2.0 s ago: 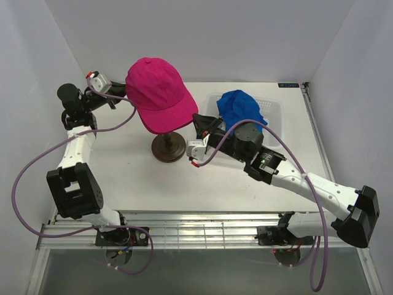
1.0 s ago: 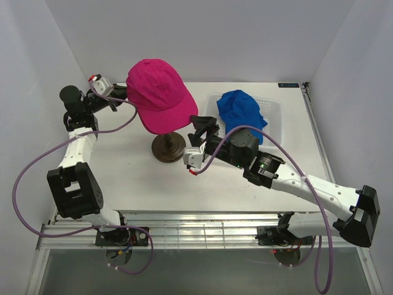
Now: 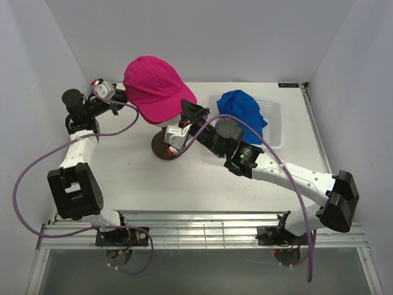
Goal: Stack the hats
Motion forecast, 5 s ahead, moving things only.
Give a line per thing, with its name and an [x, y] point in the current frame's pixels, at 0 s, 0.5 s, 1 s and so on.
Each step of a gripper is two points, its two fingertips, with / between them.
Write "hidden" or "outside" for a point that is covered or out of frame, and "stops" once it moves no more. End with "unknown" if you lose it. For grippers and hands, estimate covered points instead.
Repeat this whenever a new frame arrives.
robot's left gripper: [135, 93]/[135, 93] [135, 95]/[136, 96] [129, 91]/[136, 102] [131, 90]/[135, 96] [134, 93]/[134, 93] [137, 96]/[137, 96] [138, 96]/[138, 96] [137, 95]/[138, 95] [133, 92]/[142, 106] [127, 102]/[128, 103] [141, 102]/[141, 102]
robot's right gripper: [180, 102]/[180, 101] [179, 97]/[179, 96] [182, 98]/[182, 98] [181, 96]/[181, 95] [182, 95]/[182, 94] [186, 103]/[186, 102] [186, 105]/[186, 102] [186, 120]/[191, 100] [199, 124]/[209, 99] [221, 96]/[230, 86] [210, 84]/[214, 79]

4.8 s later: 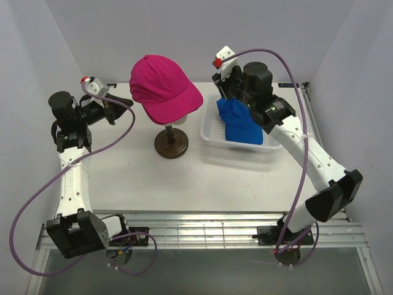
robot's left gripper: [133, 101]/[133, 101] [147, 106]/[147, 106] [151, 109]/[151, 109] [152, 110]/[152, 110] [148, 114]/[148, 114] [124, 117]/[128, 119] [112, 88]/[121, 93] [128, 83]/[136, 89] [133, 93]/[140, 98] [122, 80]/[136, 88] [118, 82]/[134, 88]
robot's right gripper: [214, 82]/[220, 76] [205, 90]/[208, 87] [198, 96]/[200, 95] [202, 98]/[204, 97] [220, 84]/[228, 78] [175, 69]/[192, 55] [160, 86]/[175, 72] [164, 91]/[178, 78] [166, 94]/[180, 81] [201, 72]/[222, 60] [245, 98]/[262, 96]

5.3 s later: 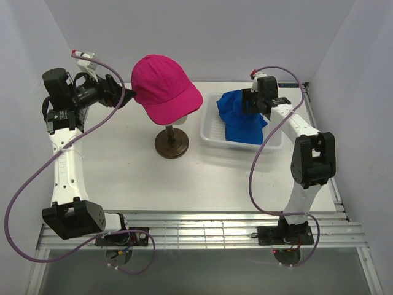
blue baseball cap: [241, 115] [241, 115] [241, 114] [255, 77] [217, 36] [160, 73] stops
robot's left gripper: [120, 85]/[135, 91] [121, 87]/[136, 92] [123, 87]/[136, 93] [127, 85]/[135, 90] [127, 84]/[134, 88] [126, 82]/[133, 87] [114, 70]/[129, 80] [112, 56]/[128, 74] [115, 59]/[126, 75] [119, 61]/[123, 66] [121, 62]/[121, 62]
robot's right gripper: [243, 109]/[256, 107] [242, 106]/[252, 105] [249, 105]/[249, 105] [268, 64]/[268, 64] [241, 19]/[241, 19] [170, 48]/[170, 48] [170, 48]/[170, 48] [169, 49]/[169, 49] [169, 50]/[169, 50] [168, 51]/[168, 51] [157, 71]/[175, 60]

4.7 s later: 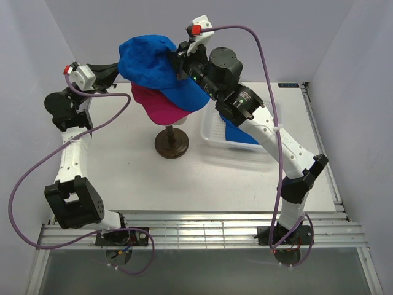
blue baseball cap: [163, 72] [162, 74] [163, 73] [163, 73] [163, 73] [163, 70] [163, 66] [157, 55] [154, 48] [158, 58] [157, 70]
robot's left gripper: [123, 63]/[123, 63] [122, 64]/[122, 64] [122, 65]/[122, 65] [123, 66]/[123, 66] [123, 66]/[123, 66] [123, 66]/[123, 66] [123, 66]/[123, 66] [118, 59]/[118, 59] [119, 59]/[119, 59] [128, 73]/[128, 73] [129, 78]/[129, 78]
robot's right gripper: [167, 53]/[167, 53] [165, 82]/[185, 66] [201, 103]/[218, 83] [219, 107]/[231, 91] [205, 108]/[212, 94] [204, 97]/[206, 93] [210, 87]/[210, 86] [200, 66]/[200, 66] [194, 51]/[194, 51] [196, 70]/[196, 70] [194, 87]/[194, 86]

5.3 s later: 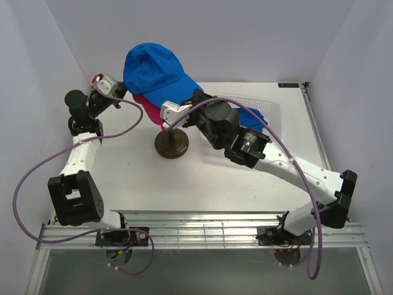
pink baseball cap: [165, 91] [165, 93] [165, 95] [164, 94] [165, 94] [165, 95] [166, 96] [166, 99] [164, 97] [162, 97] [159, 99]
blue baseball cap: [160, 77] [161, 80] [161, 81] [158, 75] [158, 77] [161, 83] [165, 88] [165, 96] [162, 92] [160, 93] [159, 95]
robot's left gripper: [131, 82]/[131, 82] [134, 91]/[134, 91] [134, 89]/[134, 89] [130, 80]/[130, 80] [131, 75]/[131, 75] [134, 82]/[134, 82] [136, 88]/[136, 88] [138, 91]/[138, 91] [129, 97]/[134, 103] [130, 104]/[132, 107] [137, 109]/[139, 112]
robot's right gripper: [195, 91]/[195, 91] [196, 101]/[196, 101] [194, 94]/[194, 94] [188, 81]/[188, 81] [182, 90]/[182, 90] [186, 99]/[186, 99] [190, 109]/[190, 108] [191, 120]/[191, 120] [188, 112]/[188, 112] [184, 114]/[184, 112] [177, 135]/[177, 115]

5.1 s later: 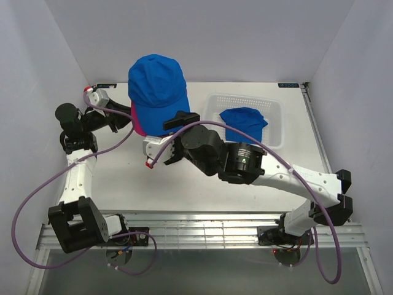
robot's left gripper: [138, 110]/[139, 112] [137, 113]/[138, 115] [136, 113]/[137, 115] [139, 115]/[140, 117] [141, 117]/[142, 119] [142, 116]/[143, 118] [143, 117]/[144, 119] [139, 117]/[142, 122] [135, 120]/[138, 125] stops
robot's right gripper: [176, 133]/[177, 112] [218, 95]/[234, 80] [206, 104]/[211, 100] [193, 118]/[196, 116] [190, 119]/[193, 118] [189, 120]/[192, 118] [191, 122]/[199, 116] [200, 141]/[213, 117] [186, 143]/[199, 124] [182, 150]/[198, 133] [167, 138]/[184, 122]

